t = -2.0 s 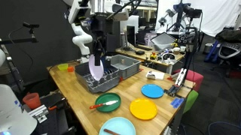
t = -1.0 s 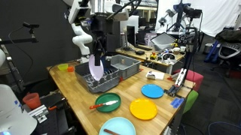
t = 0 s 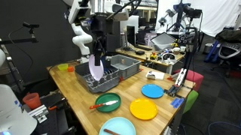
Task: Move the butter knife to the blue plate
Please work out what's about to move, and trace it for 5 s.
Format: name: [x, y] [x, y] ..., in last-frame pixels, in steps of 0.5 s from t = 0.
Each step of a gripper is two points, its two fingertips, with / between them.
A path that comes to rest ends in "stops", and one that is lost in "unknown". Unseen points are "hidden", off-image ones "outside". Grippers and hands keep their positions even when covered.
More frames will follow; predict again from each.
gripper: [108, 68]/[98, 66] [108, 68]/[98, 66] [108, 68]/[98, 66] [108, 68]/[98, 66] [108, 68]/[98, 66] [116, 69]/[104, 68] [116, 69]/[103, 68] [116, 70]/[103, 68] [104, 82]/[91, 77] [103, 84]/[90, 80] [104, 87]/[91, 82]

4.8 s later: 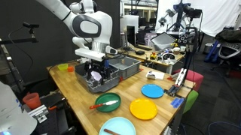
butter knife with red handle: [104, 104] [104, 104] [104, 104] [104, 104] [104, 104] [104, 104] [104, 104] [104, 104] [103, 104] [108, 98] [117, 85]
gripper: [103, 84]/[90, 80] [108, 91]/[96, 87] [106, 101]/[95, 96] [103, 103]/[93, 97] [104, 105]/[94, 99] [103, 108]/[93, 101] [103, 108]/[94, 101] [102, 108]/[97, 104] [101, 107]/[99, 106] [104, 105]/[102, 104] [114, 89]/[112, 87]

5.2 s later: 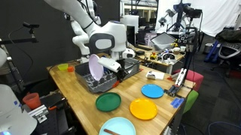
butter knife with red handle: [121, 80] [134, 76] [144, 74] [144, 74] [144, 74] [144, 73] [147, 73] [149, 76] [149, 77] [149, 79] [149, 83]
gripper: [121, 82]/[119, 81] [138, 74]/[136, 74] [146, 75]/[144, 75] [146, 75]/[144, 75] [146, 75]/[144, 75] [146, 75]/[144, 74] [149, 75]/[147, 75] [152, 77]/[149, 77] [152, 76]/[149, 76] [151, 79]/[149, 79] [151, 85]/[149, 85]

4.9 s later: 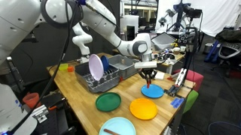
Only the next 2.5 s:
butter knife with red handle: [149, 82] [151, 85] [152, 89] [153, 91] [154, 92] [154, 94]
gripper: [151, 83]/[148, 83] [153, 86]/[151, 86] [153, 90]/[151, 90] [152, 93]/[150, 93] [154, 92]/[150, 92] [157, 91]/[147, 91]

